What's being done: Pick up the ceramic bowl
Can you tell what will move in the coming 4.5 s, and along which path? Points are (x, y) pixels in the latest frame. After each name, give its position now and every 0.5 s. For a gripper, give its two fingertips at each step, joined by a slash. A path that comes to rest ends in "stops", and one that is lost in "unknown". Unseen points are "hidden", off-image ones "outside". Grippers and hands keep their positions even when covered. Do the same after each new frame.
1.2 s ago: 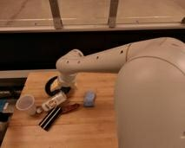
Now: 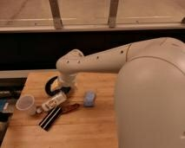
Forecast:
robot's right gripper: (53, 91)/(74, 89) (53, 91)/(74, 89) (53, 91)/(74, 89) (62, 81)/(82, 79) (65, 76)/(83, 75) (63, 79)/(80, 79) (62, 80)/(79, 80) (60, 89)/(76, 89) (65, 90)/(71, 90) (67, 88)/(68, 88)

